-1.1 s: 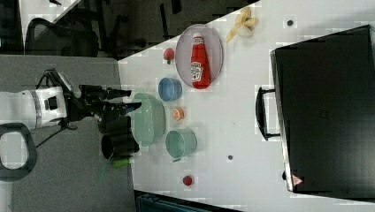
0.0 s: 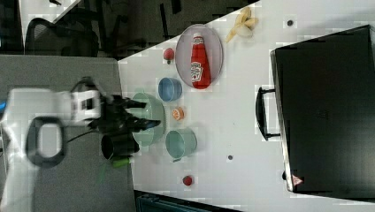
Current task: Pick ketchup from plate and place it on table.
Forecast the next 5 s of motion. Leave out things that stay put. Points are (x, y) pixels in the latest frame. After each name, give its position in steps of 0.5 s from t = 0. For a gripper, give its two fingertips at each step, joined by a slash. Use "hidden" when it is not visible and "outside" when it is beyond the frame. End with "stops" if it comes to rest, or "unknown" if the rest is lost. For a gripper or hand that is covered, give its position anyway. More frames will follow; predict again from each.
red ketchup bottle: (200, 63) (200, 63) (200, 63) (200, 63) (200, 64) (201, 63) (200, 61) (186, 64) (167, 68) (148, 72) (180, 101)
black robot gripper: (161, 122)/(146, 105) (178, 106)/(169, 100) (191, 87)/(184, 86) (200, 72)/(191, 72) (209, 64)/(199, 65) (214, 65)/(205, 65) (211, 61)/(206, 62) (198, 65)/(192, 66) (180, 70)/(174, 71) (163, 75)/(156, 77) (194, 104)/(187, 104)

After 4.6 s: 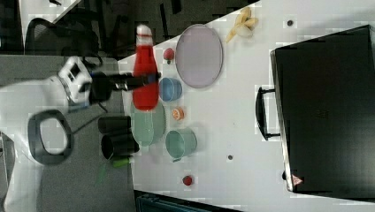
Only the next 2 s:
red ketchup bottle: (145, 73) (185, 105) (210, 123) (224, 130) (227, 130)
black robot gripper: (161, 76)/(154, 77) (199, 108)/(192, 108) (221, 124)/(213, 123) (231, 128)/(221, 126) (208, 117)/(191, 110)

